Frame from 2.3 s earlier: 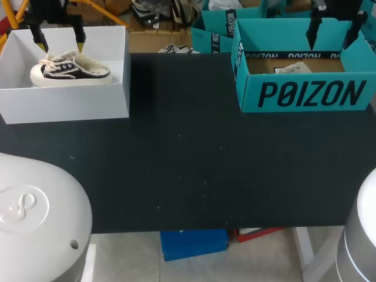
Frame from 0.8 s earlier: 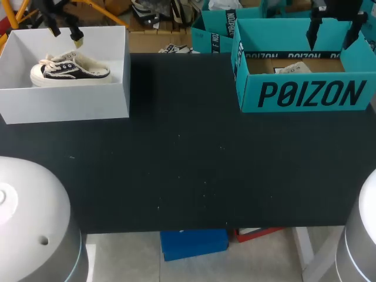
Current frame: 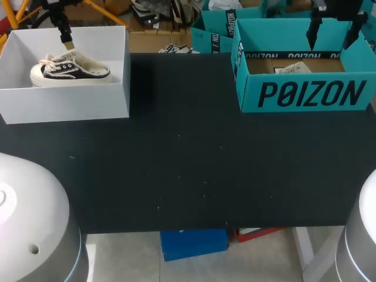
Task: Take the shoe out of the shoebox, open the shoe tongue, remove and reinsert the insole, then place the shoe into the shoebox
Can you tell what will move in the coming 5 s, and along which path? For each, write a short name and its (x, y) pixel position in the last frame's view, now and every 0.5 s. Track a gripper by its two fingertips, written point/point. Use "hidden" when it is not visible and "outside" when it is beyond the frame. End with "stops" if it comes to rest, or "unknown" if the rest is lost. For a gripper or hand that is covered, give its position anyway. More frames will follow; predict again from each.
black and white canvas shoe: (71, 70) (71, 70) (71, 70) (71, 70) (71, 70) (71, 70) (70, 67) (69, 62) (68, 57) (69, 38) (81, 20)
robot's left gripper: (69, 33)/(71, 48) (65, 32)/(67, 47) (63, 46)/(64, 58) (64, 58)/(65, 64) (67, 65)/(67, 71) (68, 74)/(68, 79) (70, 78)/(70, 83) (71, 80)/(71, 81) (69, 67)/(69, 67) (68, 43)/(68, 43) (82, 19)/(82, 19)

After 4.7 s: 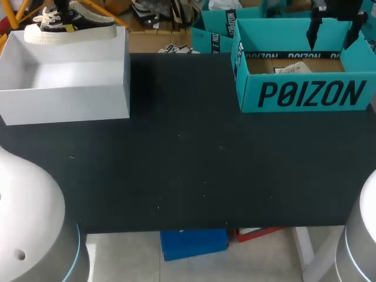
black and white canvas shoe: (70, 27) (88, 15) (106, 49) (117, 84) (133, 91) (149, 99) (157, 111) (163, 124) (166, 138) (166, 142) (167, 143)
robot's left gripper: (72, 32)/(72, 32) (90, 17)/(90, 17) (108, 52)/(108, 52) (120, 87)/(120, 88) (136, 104)/(136, 105) (151, 109)/(151, 110) (163, 115)/(163, 116) (167, 132)/(167, 132) (167, 142)/(167, 143) (170, 151)/(170, 151) (170, 151)/(170, 151)

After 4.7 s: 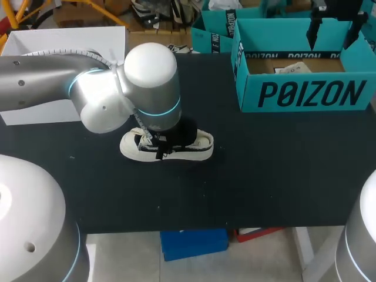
robot's left gripper: (170, 151)/(170, 151) (170, 148)/(169, 154) (172, 131)/(167, 154) (162, 106)/(158, 128) (132, 88)/(128, 109) (111, 85)/(106, 106) (108, 86)/(103, 108) stops
robot's right gripper: (312, 49)/(342, 48) (312, 49)/(342, 48) (312, 49)/(342, 48) (312, 49)/(342, 48) (312, 49)/(342, 48) (312, 49)/(342, 48) (312, 49)/(342, 48) (294, 50)/(322, 43) (280, 88)/(301, 72) (278, 106)/(287, 84) (275, 118)/(274, 94)

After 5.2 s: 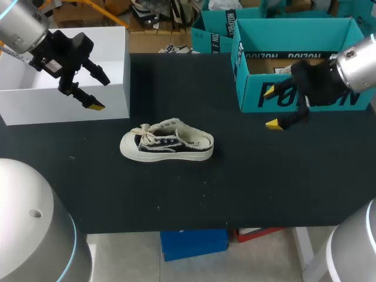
robot's left gripper: (108, 86)/(103, 108) (108, 86)/(103, 108) (108, 86)/(103, 108) (108, 86)/(103, 108) (108, 86)/(103, 108) (108, 86)/(103, 108) (108, 86)/(103, 108) (108, 86)/(103, 108) (108, 86)/(103, 108) (123, 89)/(125, 111) (132, 95)/(147, 115)
robot's right gripper: (267, 125)/(265, 100) (246, 136)/(244, 112) (226, 144)/(225, 120) (208, 151)/(207, 128) (197, 158)/(196, 135) (193, 160)/(192, 137) (193, 158)/(192, 136) (191, 160)/(191, 138) (189, 160)/(188, 140) stops

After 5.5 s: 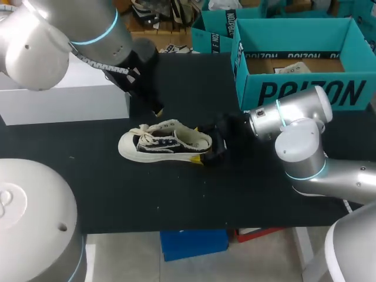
robot's left gripper: (138, 96)/(160, 112) (141, 97)/(160, 114) (134, 106)/(160, 113) (146, 115)/(175, 122) (157, 120)/(185, 128) (159, 127)/(187, 137) (160, 129)/(187, 141) (166, 136)/(176, 141) (172, 133)/(173, 133) (162, 127)/(163, 127) (148, 125)/(149, 125)

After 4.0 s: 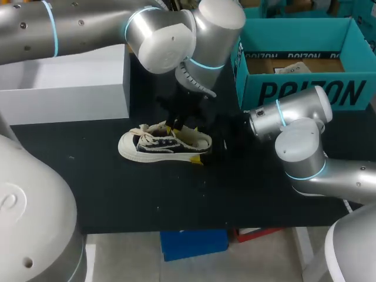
robot's left gripper: (171, 133)/(172, 133) (161, 127)/(162, 127) (147, 125)/(148, 125) (136, 126)/(137, 127) (131, 129)/(131, 129) (125, 130)/(129, 130) (127, 117)/(150, 119) (148, 103)/(166, 113) (163, 104)/(169, 120) (166, 114)/(164, 119) (167, 114)/(167, 114)

